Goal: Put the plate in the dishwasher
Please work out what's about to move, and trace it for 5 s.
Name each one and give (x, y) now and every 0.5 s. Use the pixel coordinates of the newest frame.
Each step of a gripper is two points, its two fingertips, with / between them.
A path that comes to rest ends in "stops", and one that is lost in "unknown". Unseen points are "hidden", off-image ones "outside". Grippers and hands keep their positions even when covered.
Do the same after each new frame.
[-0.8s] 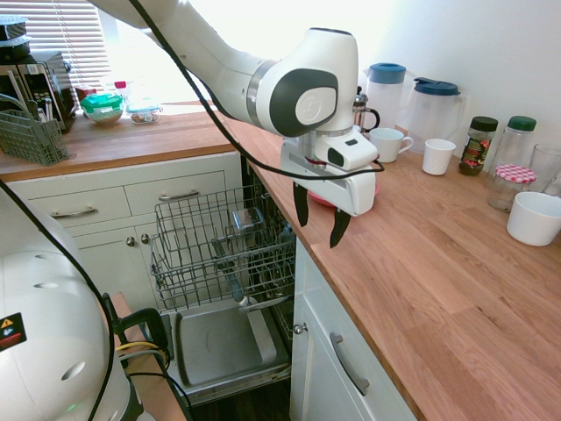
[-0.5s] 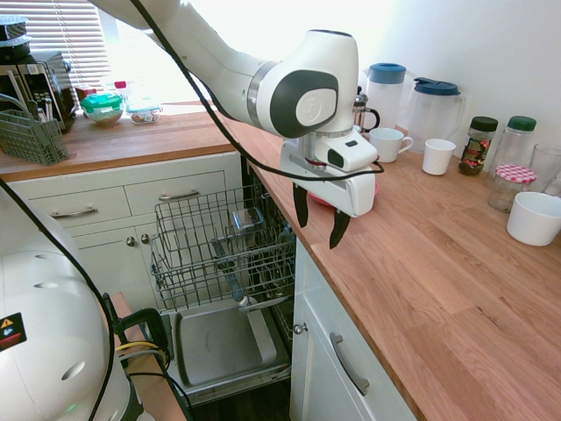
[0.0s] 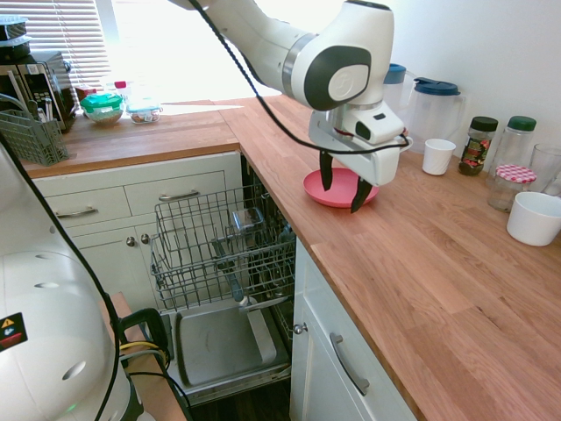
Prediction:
red plastic plate: (341, 188) (341, 188) (341, 188) (341, 188) (340, 188) (339, 187) (330, 175) (293, 156) (250, 149) (221, 154) (215, 164)
gripper: (354, 212)/(328, 191) (371, 197)/(348, 176) (370, 210)/(349, 188) (368, 211)/(348, 189) (364, 210)/(349, 194) (365, 206)/(358, 199) (363, 192)/(363, 192) (317, 142)/(317, 142) (267, 127)/(267, 127) (228, 122)/(228, 122) (223, 134)/(223, 134)

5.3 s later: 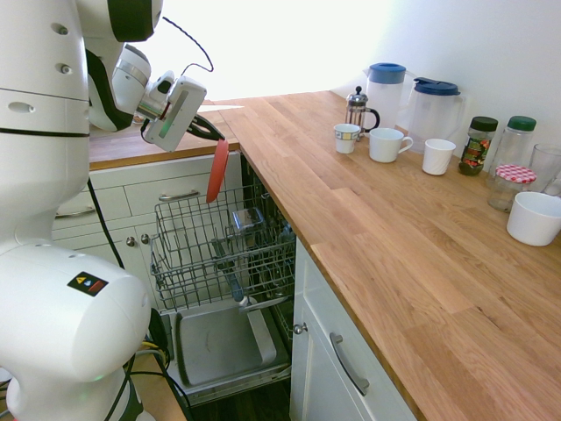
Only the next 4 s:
red plastic plate: (217, 171) (212, 183) (204, 203) (198, 211) (194, 217) (194, 224) (190, 229) (187, 231) (186, 232)
gripper: (220, 139)/(220, 139) (207, 153)/(207, 153) (201, 174)/(201, 174) (200, 180)/(200, 180) (191, 184)/(191, 184) (193, 195)/(193, 195) (193, 198)/(193, 198) (193, 198)/(188, 205) (189, 186)/(179, 198)

